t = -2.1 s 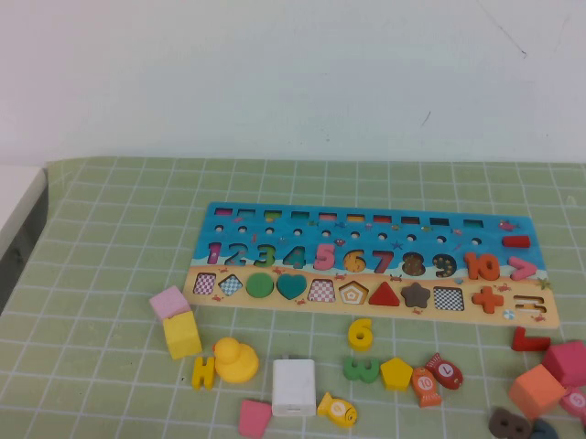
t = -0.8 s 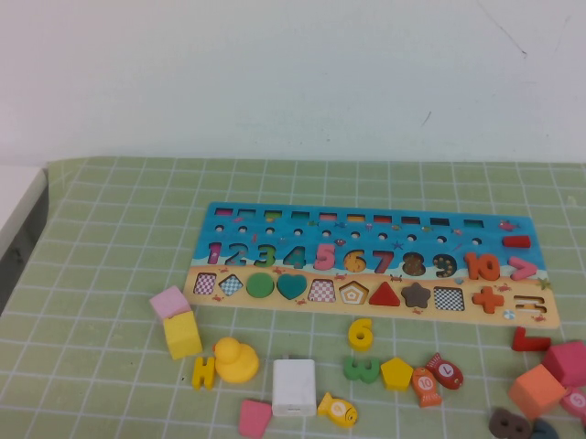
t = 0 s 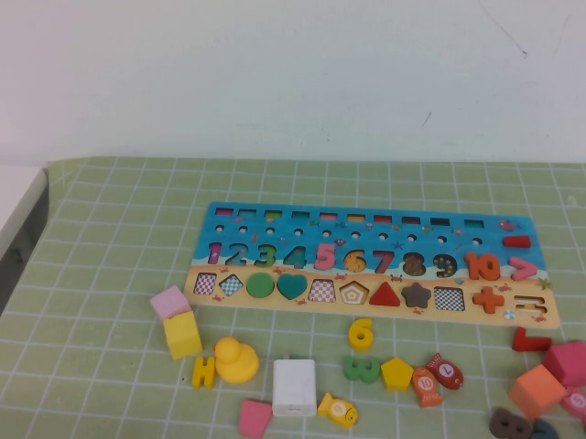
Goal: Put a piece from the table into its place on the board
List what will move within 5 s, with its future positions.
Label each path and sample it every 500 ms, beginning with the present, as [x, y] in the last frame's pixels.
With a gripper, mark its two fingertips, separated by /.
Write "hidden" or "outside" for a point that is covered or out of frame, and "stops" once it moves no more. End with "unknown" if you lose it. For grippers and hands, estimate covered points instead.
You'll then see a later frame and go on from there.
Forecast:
robot's right gripper: outside outside outside outside outside [529, 303]/[529, 303] [412, 318]/[412, 318] [361, 323]/[381, 319] [344, 329]/[375, 324] [341, 325]/[373, 321] [341, 338]/[372, 335]

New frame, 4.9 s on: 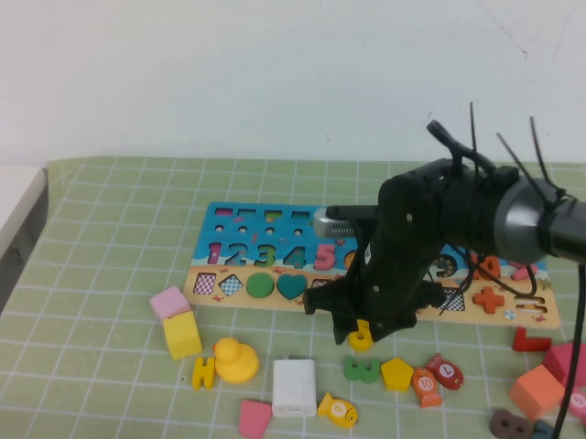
yellow number 6 piece: [360, 335] [362, 335] [359, 334] [359, 334] [359, 335] [358, 306] [357, 278] [356, 250] [355, 258] stops
robot's right gripper: [339, 333]/[370, 331] [343, 338]/[374, 334] [338, 328]/[369, 324] [336, 324]/[366, 320] [342, 338]/[371, 333] [341, 315]/[365, 308] [338, 254]/[361, 247] [345, 247]/[367, 242] [343, 260]/[364, 254] [344, 263]/[367, 257] [341, 264]/[372, 257]

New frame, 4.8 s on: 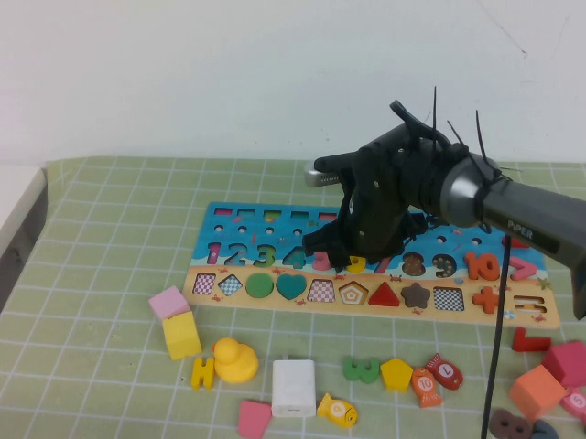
robot's right gripper: [339, 265]/[369, 258] [335, 223]/[360, 217] [355, 251]/[355, 251] [358, 191]/[358, 190] [419, 35]/[419, 35] outside outside outside outside outside outside

